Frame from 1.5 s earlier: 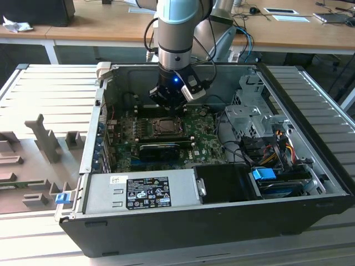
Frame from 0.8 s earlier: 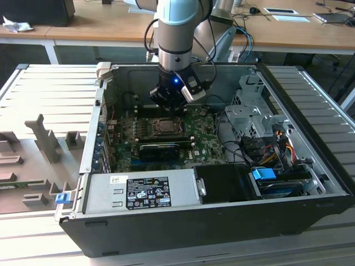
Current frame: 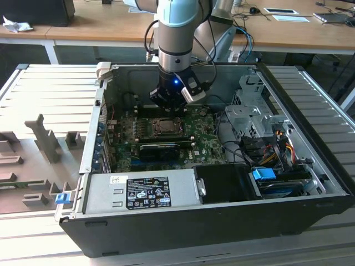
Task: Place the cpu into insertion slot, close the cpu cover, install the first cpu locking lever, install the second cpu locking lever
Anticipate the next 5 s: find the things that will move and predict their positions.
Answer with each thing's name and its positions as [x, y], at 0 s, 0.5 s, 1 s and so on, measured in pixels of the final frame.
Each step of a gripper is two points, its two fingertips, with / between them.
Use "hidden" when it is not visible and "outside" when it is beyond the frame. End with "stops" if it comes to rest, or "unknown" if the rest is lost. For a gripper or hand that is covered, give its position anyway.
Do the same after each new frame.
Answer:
gripper: [172, 120]/[172, 120] [172, 118]/[172, 118] [172, 116]/[172, 116] [172, 117]/[172, 117] [172, 118]/[172, 118] [172, 118]/[172, 118] [173, 119]/[172, 119] [173, 114]/[173, 114] [173, 108]/[173, 108] [174, 111]/[174, 111] [174, 114]/[174, 114]

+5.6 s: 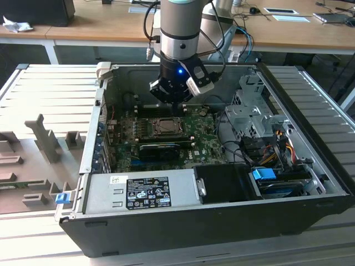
gripper: [175, 116]/[174, 116] [175, 119]/[174, 119] [175, 127]/[174, 127] [175, 128]/[174, 128] [173, 131]/[172, 131] [167, 133]/[166, 133] [162, 135]/[162, 135] [160, 139]/[160, 139] [159, 138]/[159, 138] [157, 140]/[156, 140] [155, 140]/[155, 140]

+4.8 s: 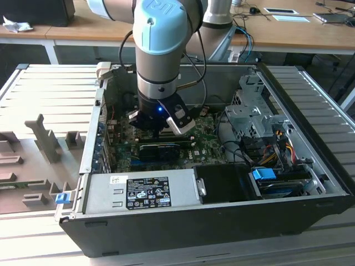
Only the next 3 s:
gripper: [156, 141]/[156, 141] [155, 140]/[155, 141] [154, 141]/[154, 141] [153, 141]/[153, 141] [152, 141]/[152, 141] [152, 140]/[152, 140] [152, 134]/[152, 134]

